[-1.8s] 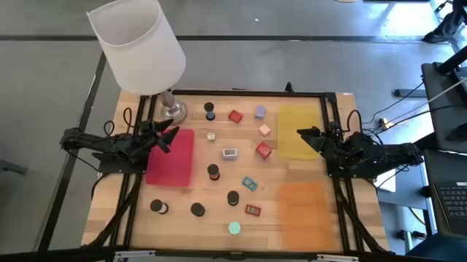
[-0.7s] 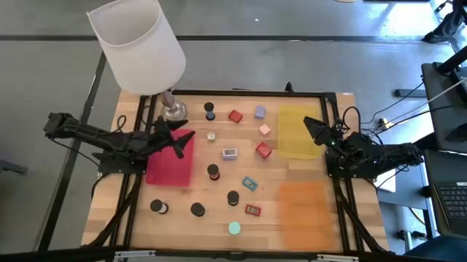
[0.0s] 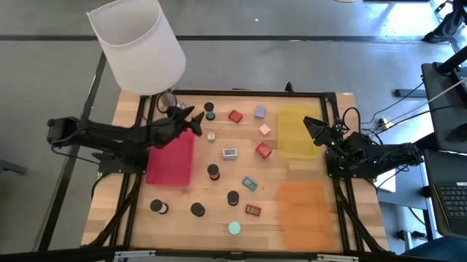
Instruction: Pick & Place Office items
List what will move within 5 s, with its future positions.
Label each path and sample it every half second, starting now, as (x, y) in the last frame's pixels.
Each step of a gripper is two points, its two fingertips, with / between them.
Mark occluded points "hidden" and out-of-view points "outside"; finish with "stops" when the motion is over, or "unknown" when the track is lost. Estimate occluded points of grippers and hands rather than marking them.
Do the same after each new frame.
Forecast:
robot's left gripper: (195, 107)/(205, 112) (206, 97)/(218, 100) (206, 106)/(218, 107) (203, 105)/(215, 107) (204, 107)/(216, 111) (200, 109)/(214, 110) (201, 105)/(215, 107) (202, 105)/(216, 107) (205, 105)/(215, 107) (207, 102)/(216, 103) (194, 115)/(203, 119)

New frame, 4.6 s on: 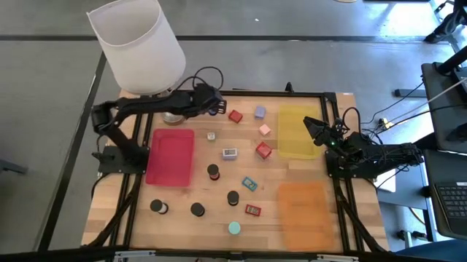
blue stamp with black knob: (211, 106) hidden hidden hidden hidden hidden hidden hidden hidden (166, 140) (166, 140)
robot's left gripper: (207, 101)/(216, 102) (186, 121)/(195, 125) (164, 133)/(174, 136) (159, 138)/(169, 138) (160, 137)/(170, 136) (159, 136)/(169, 134) (157, 131)/(171, 130) (178, 123)/(191, 129) (212, 138)/(222, 148) (225, 167)/(228, 183) (213, 165)/(216, 181)

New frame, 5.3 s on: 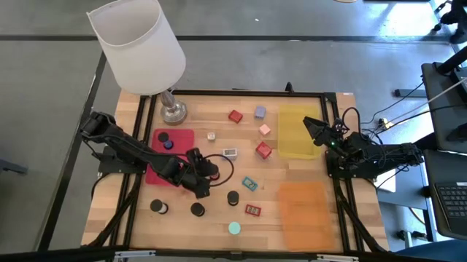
red stamp with black knob: (214, 172) (214, 172) (214, 169) (214, 167) hidden hidden (180, 143) (180, 143) (180, 143) (180, 143) hidden
robot's left gripper: (209, 163)/(212, 178) (210, 163)/(215, 176) (212, 162)/(217, 173) (212, 152)/(218, 160) (182, 132)/(191, 138) (175, 136)/(184, 139) (175, 138)/(184, 141) (174, 137)/(184, 140) (174, 137)/(184, 139) (172, 136)/(186, 139) (182, 134)/(196, 139)

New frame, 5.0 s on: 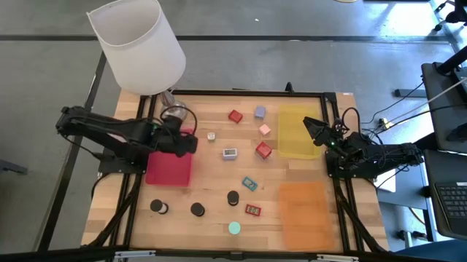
robot's left gripper: (182, 134)/(196, 139) (184, 181)/(196, 187) (157, 199)/(173, 204) (148, 201)/(165, 208) (148, 201)/(165, 206) (151, 202)/(163, 206) (154, 185)/(165, 188) (166, 163)/(176, 167) (167, 146)/(176, 152) (152, 150)/(162, 154) (151, 151)/(161, 154)

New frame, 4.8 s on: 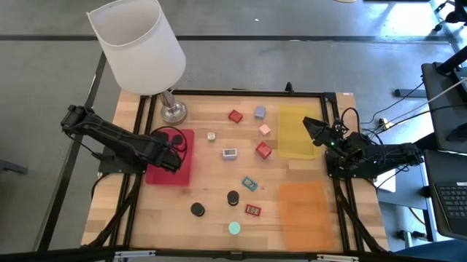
robot's left gripper: (152, 151)/(162, 154) (152, 149)/(162, 152) (154, 148)/(165, 152) (154, 146)/(166, 150) (165, 135)/(178, 139) (199, 141)/(208, 150) (210, 160)/(215, 173) (208, 185)/(206, 201) (201, 195)/(194, 211) (194, 199)/(186, 213) (193, 198)/(186, 212)

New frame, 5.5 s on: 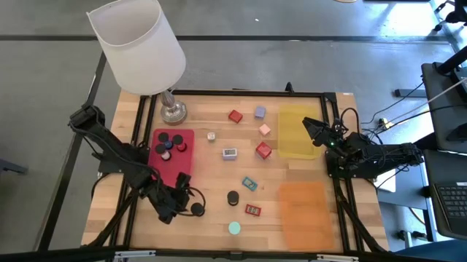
black stamp with black knob: (198, 210) (198, 210) (199, 210) (202, 207) (203, 206) (203, 206) (203, 206) (205, 205) (206, 203) stops
robot's left gripper: (194, 196)/(188, 210) (198, 199)/(192, 212) (199, 199)/(193, 213) (200, 194)/(197, 210) (199, 195)/(196, 212) (199, 194)/(196, 211) (201, 193)/(198, 211) (209, 196)/(206, 213) (211, 196)/(208, 213) (211, 197)/(209, 210) (209, 188)/(208, 199)

